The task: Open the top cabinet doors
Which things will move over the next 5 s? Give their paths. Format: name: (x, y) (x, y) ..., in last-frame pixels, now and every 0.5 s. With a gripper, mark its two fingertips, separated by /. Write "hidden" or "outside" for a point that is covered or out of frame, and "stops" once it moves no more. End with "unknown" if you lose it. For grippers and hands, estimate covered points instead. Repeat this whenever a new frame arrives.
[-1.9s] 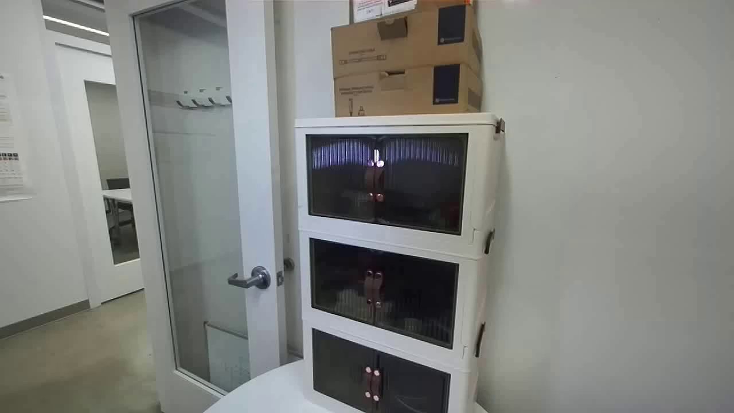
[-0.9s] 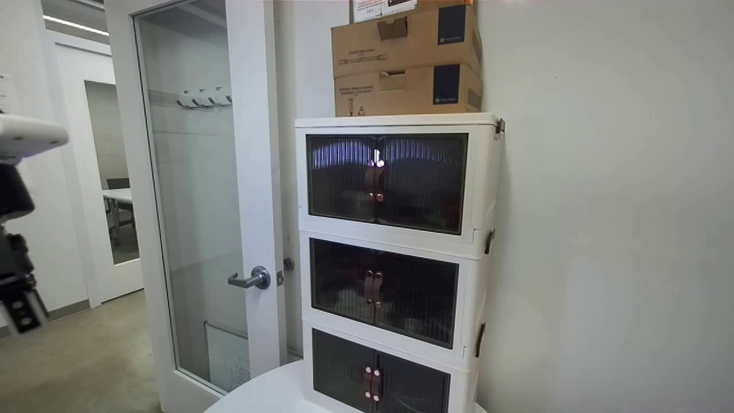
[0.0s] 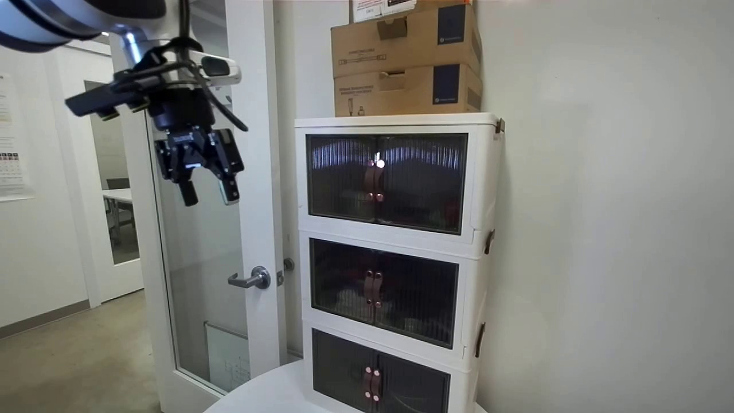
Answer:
gripper: (233, 204)/(195, 206) (268, 192)/(224, 185) (308, 185)/(262, 181) (333, 187)/(287, 183) (331, 187)/(285, 183) (339, 183)/(295, 181) (361, 189)/(320, 182) (385, 181)/(345, 172) (387, 172)/(348, 162) (389, 184)/(351, 172) (383, 186)/(346, 173)

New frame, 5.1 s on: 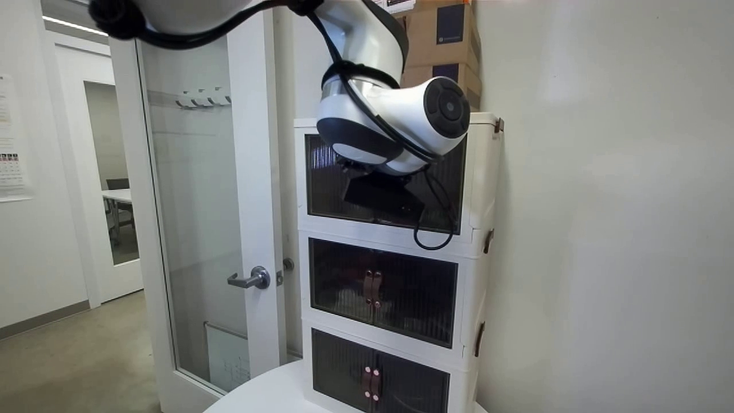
gripper: (382, 186)/(346, 173) (376, 185)/(341, 172) (375, 184)/(340, 171) (368, 184)/(334, 170) (365, 184)/(331, 171) (361, 187)/(326, 175) (359, 190)/(322, 180) (363, 189)/(322, 181) (369, 190)/(325, 184) (387, 189)/(337, 190) (420, 161)/(368, 168)

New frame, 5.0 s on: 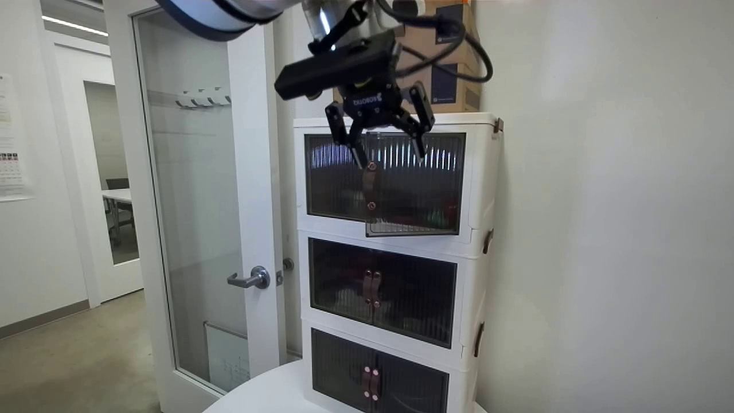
dark translucent right-hinged cabinet door: (415, 185) (415, 185) (415, 185) (415, 185) (416, 185) (420, 185) (438, 188) (456, 191) (456, 191) (440, 189) (425, 187)
gripper: (420, 161)/(368, 168) (387, 107)/(341, 121) (397, 110)/(360, 126) (395, 112)/(364, 125) (397, 138)/(371, 149) (418, 131)/(393, 148) (437, 121)/(412, 145) (475, 132)/(444, 158) (519, 131)/(479, 161) (541, 40)/(501, 86) outside/(460, 21)

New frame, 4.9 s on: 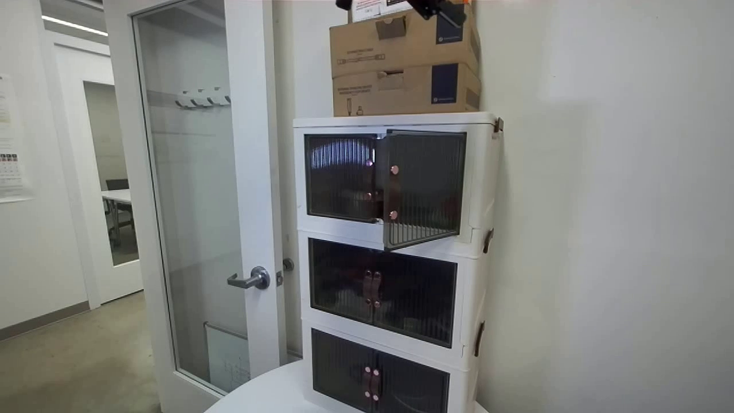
gripper: outside/(469, 20) (427, 40)/(394, 66) (384, 90)/(353, 107) (365, 125)/(341, 146) (344, 144)/(330, 167) (335, 172)/(327, 185) (338, 186)/(333, 193) (353, 182)/(350, 188) (367, 180)/(363, 187) (376, 172)/(371, 178) (381, 172)/(376, 178)

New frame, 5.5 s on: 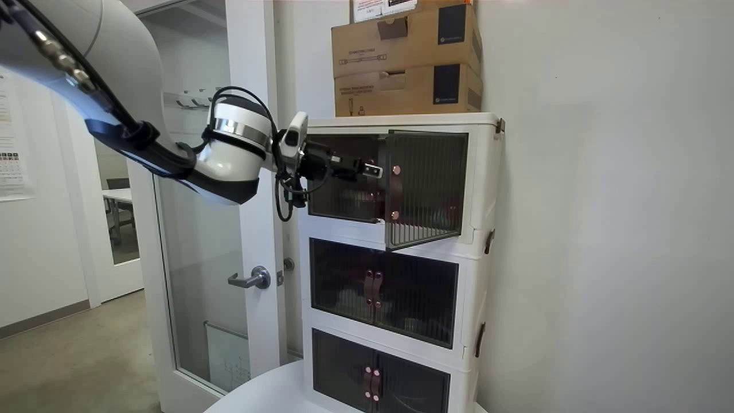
dark translucent left-hinged cabinet door: (341, 177) (341, 177) (341, 177) (340, 177) (335, 178) (328, 178) (299, 179) (297, 179) (300, 179) (305, 180) (309, 180)
gripper: (381, 173)/(376, 180) (383, 178)/(377, 184) (383, 179)/(377, 186) (380, 179)/(375, 186) (367, 181)/(366, 189) (347, 179)/(348, 186) (290, 178)/(293, 184) (239, 185)/(235, 185) (186, 210)/(177, 207) (128, 227)/(104, 223) (80, 259)/(41, 269)

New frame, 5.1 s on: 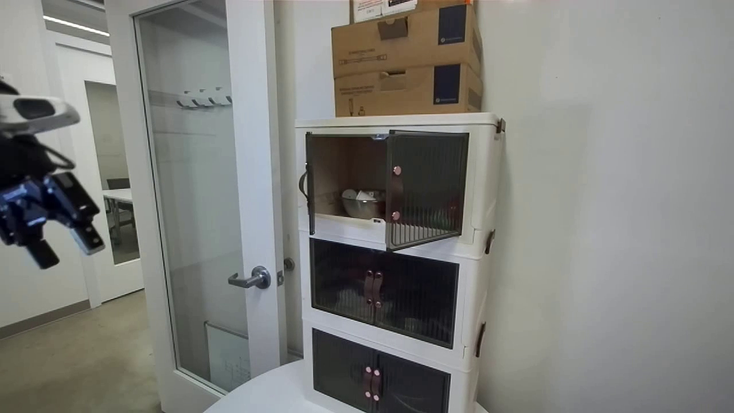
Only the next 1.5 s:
gripper: (94, 252)/(52, 265) (243, 176)/(191, 195) (362, 109)/(303, 113) (380, 106)/(324, 99)

